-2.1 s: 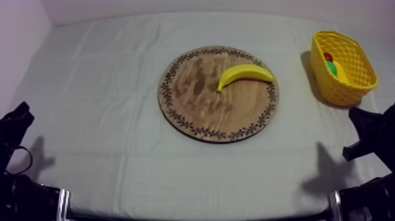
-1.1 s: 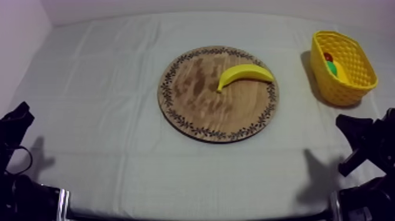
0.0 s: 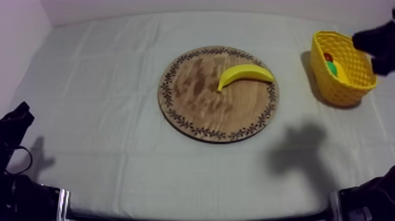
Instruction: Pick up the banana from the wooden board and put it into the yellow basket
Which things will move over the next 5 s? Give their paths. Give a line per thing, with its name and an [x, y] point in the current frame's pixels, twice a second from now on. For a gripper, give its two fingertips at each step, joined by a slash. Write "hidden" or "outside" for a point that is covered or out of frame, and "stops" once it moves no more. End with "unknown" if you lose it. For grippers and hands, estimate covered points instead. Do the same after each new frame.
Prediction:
robot's right gripper: [359, 36]/[359, 36] [310, 25]/[310, 24] [280, 39]/[281, 39] [272, 28]/[272, 28] [264, 22]/[264, 17] [269, 44]/[266, 5] [255, 63]/[253, 26] [242, 79]/[239, 46] [238, 83]/[236, 53] [236, 82]/[235, 54] [237, 77]/[236, 64]

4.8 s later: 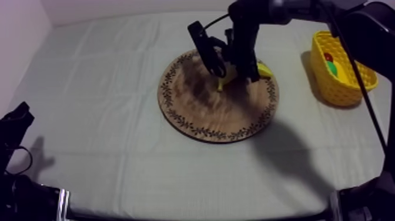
yellow banana: [245, 72] [244, 68] [250, 45] [264, 35] [282, 27] [306, 21] [330, 15] [340, 27] [351, 39] [351, 49] [347, 58]
robot's right gripper: [237, 78]/[236, 61] [236, 73]/[236, 60] [242, 52]/[241, 38] [259, 34]/[258, 17] [270, 30]/[271, 15] [294, 19]/[301, 8] [324, 16]/[334, 9] [349, 27]/[360, 23] [349, 37]/[361, 33] [336, 56]/[351, 52] [333, 54]/[360, 49]

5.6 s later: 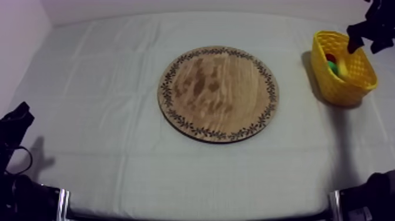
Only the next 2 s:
robot's right gripper: [349, 46]/[376, 46] [363, 51]/[379, 52] [362, 83]/[374, 82] [357, 114]/[359, 114] [357, 111]/[357, 111]

